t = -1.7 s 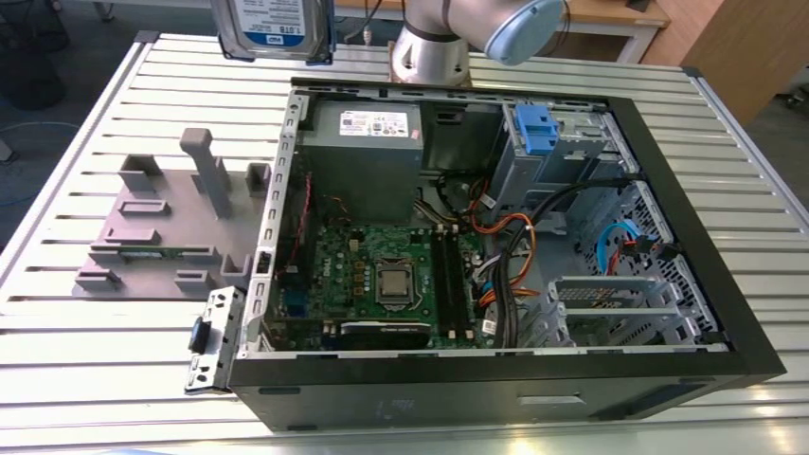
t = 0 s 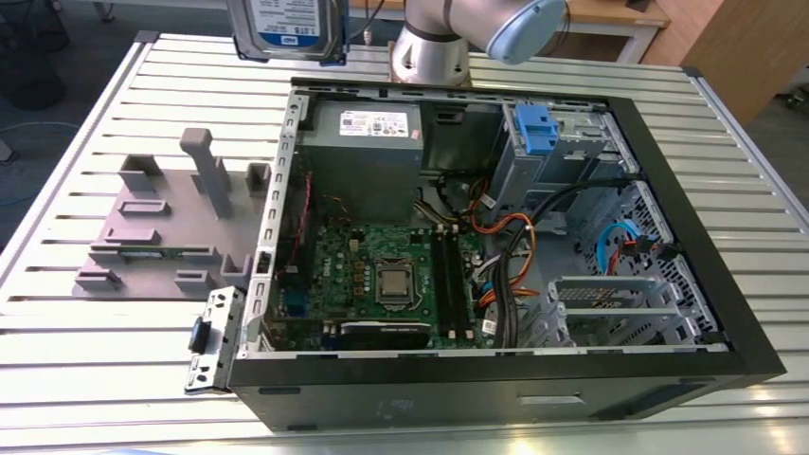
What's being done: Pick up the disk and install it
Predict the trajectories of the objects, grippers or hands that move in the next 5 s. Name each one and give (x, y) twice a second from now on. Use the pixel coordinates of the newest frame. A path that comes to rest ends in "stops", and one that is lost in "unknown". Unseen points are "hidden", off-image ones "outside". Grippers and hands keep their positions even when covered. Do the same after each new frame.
hard disk in blue caddy: (287, 18) (291, 18) (296, 18) (300, 19) (305, 19) (309, 19) (313, 19) (317, 19) (321, 20) (325, 20) (329, 20)

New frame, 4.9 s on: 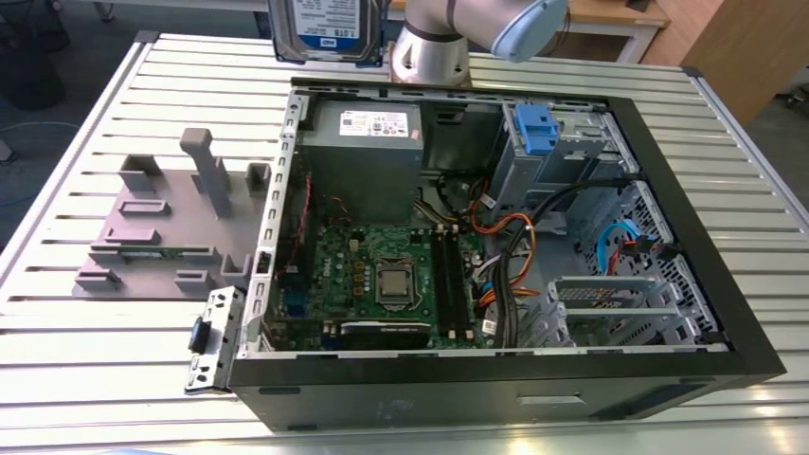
hard disk in blue caddy: (329, 20) (332, 20) (335, 20) (340, 20) (344, 21) (348, 21) (351, 21) (355, 21) (358, 22) (362, 22) (365, 23)

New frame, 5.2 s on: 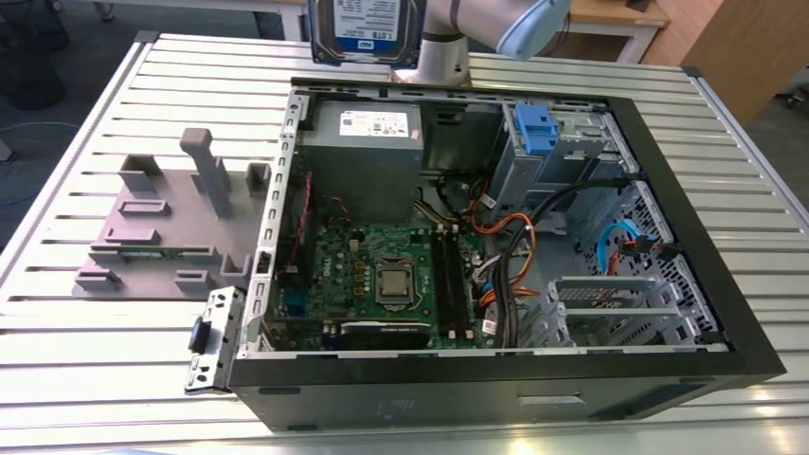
hard disk in blue caddy: (367, 23) (370, 23) (373, 23) (377, 23) (380, 23) (383, 23) (385, 24) (388, 24) (392, 24) stops

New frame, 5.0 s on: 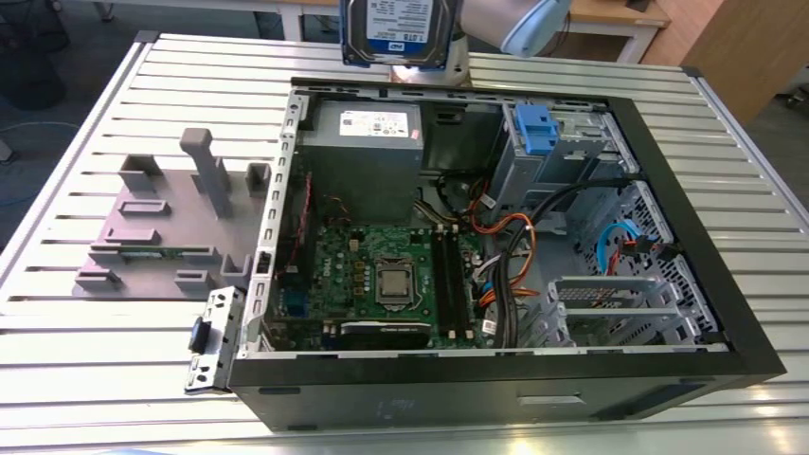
hard disk in blue caddy: (398, 24) (401, 24) (405, 24) (408, 25) (411, 25) (414, 25) (417, 25) (420, 25) (423, 25) stops

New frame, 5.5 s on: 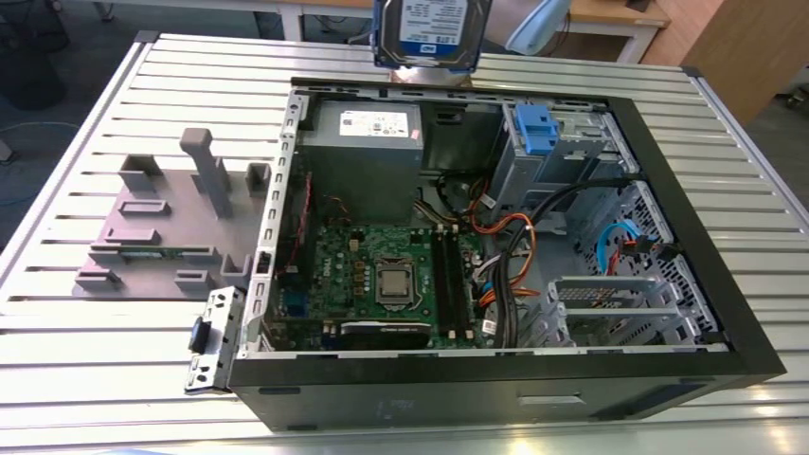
hard disk in blue caddy: (432, 27) (435, 27) (438, 27) (441, 27) (444, 27) (447, 27) (450, 27) (453, 27) (455, 27) stops

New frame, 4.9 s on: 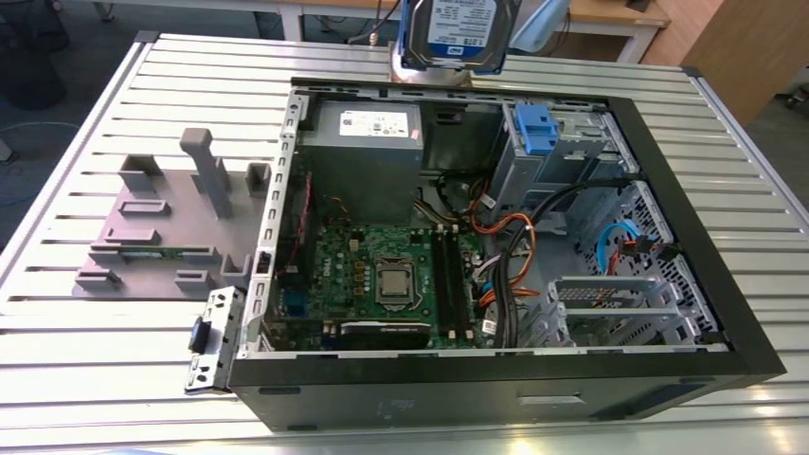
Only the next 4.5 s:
hard disk in blue caddy: (460, 28) (463, 28) (466, 28) (470, 28) (472, 28) (475, 28) (477, 29) (480, 29) stops

